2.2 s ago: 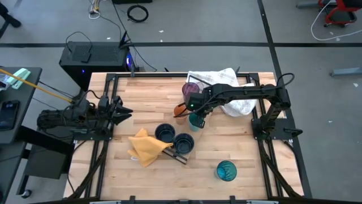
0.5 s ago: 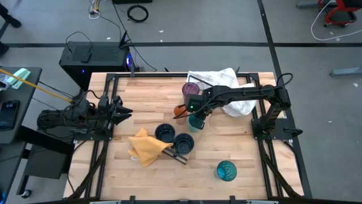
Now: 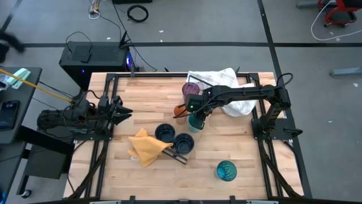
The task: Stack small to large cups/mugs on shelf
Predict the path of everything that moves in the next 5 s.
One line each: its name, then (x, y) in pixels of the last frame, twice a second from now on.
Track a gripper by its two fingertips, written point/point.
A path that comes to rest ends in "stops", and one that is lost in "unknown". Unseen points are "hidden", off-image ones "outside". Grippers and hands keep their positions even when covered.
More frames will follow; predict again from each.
tall translucent teal tumbler: (226, 171) (226, 171) (226, 171) (226, 171) (226, 171) (226, 171) (226, 171) (225, 170) (226, 156) (226, 137) (225, 119)
robot's right gripper: (196, 117)/(198, 114) (196, 117)/(197, 113) (194, 116)/(195, 112) (227, 164)/(225, 159) (232, 168)/(232, 160) (222, 168)/(223, 161) (223, 168)/(224, 161) (224, 165)/(224, 164) (228, 152)/(228, 152) (231, 117)/(231, 117) (231, 102)/(231, 102)

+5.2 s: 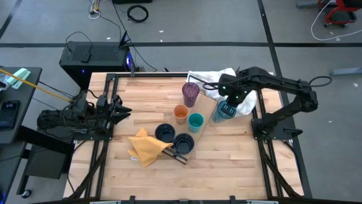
tall translucent teal tumbler: (224, 112) (219, 107) (214, 103) (211, 104) (209, 104) stops
robot's right gripper: (229, 105)/(229, 105) (223, 101)/(223, 101) (222, 100)/(222, 100) (219, 100)/(219, 100) (216, 101)/(216, 101) stops

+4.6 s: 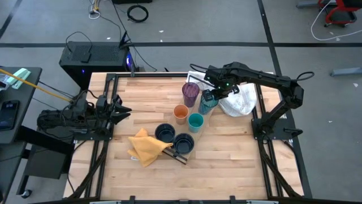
robot's left gripper: (132, 110)/(131, 114) (132, 110)/(131, 114) (132, 110)/(131, 114) (132, 110)/(131, 114) (132, 110)/(131, 114) (132, 110)/(131, 114) (132, 110)/(131, 114) (131, 109)/(129, 113) (133, 112)/(132, 115) (137, 110)/(136, 113) (139, 114)/(138, 117)
robot's right gripper: (215, 100)/(215, 100) (215, 100)/(215, 100) (213, 100)/(215, 100) (211, 100)/(214, 99) (209, 99)/(213, 98) (214, 98)/(219, 97) (209, 98)/(212, 95) (188, 125)/(189, 120) (192, 128)/(192, 124) (211, 110)/(211, 106) (210, 115)/(209, 111)

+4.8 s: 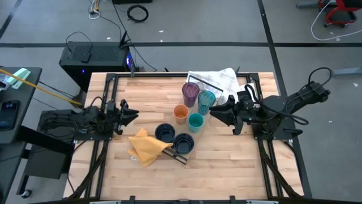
robot's left gripper: (139, 112)/(138, 115) (141, 120)/(140, 123) (141, 112)/(142, 115) stops
robot's right gripper: (210, 112)/(210, 108) (208, 114)/(207, 110) (208, 114)/(207, 111) (205, 109)/(203, 106) (222, 100)/(220, 98) (226, 112)/(225, 110) (229, 115)/(227, 113) (228, 120)/(226, 118) (223, 119)/(223, 117) (224, 115)/(224, 113) (223, 115)/(222, 114)

